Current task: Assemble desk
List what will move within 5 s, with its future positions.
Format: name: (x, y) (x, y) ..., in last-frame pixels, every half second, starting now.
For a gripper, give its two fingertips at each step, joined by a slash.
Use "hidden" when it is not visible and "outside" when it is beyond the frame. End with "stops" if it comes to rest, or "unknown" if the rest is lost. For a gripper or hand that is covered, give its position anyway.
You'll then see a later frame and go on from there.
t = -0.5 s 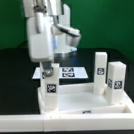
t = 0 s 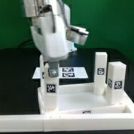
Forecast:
gripper: (48, 69)/(52, 75) (44, 71)/(65, 74) (37, 73)/(66, 73) (44, 73)/(55, 74) (43, 72)/(46, 75) (54, 73)/(48, 76) (54, 72)/(53, 78) (47, 73)/(59, 77) (44, 74)/(61, 77) (49, 74)/(51, 77) (55, 75)/(51, 79)

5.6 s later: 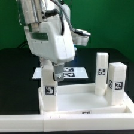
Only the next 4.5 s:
white desk top with attached legs: (86, 93) (86, 93) (86, 93) (88, 95) stops
gripper: (48, 74)/(57, 79) (40, 77)/(66, 78) (45, 77)/(61, 78) (50, 76)/(54, 80) (56, 77)/(53, 81) (61, 77)/(51, 84) (48, 76)/(56, 83) (41, 78)/(63, 81) (46, 78)/(54, 81) (51, 78)/(49, 82)

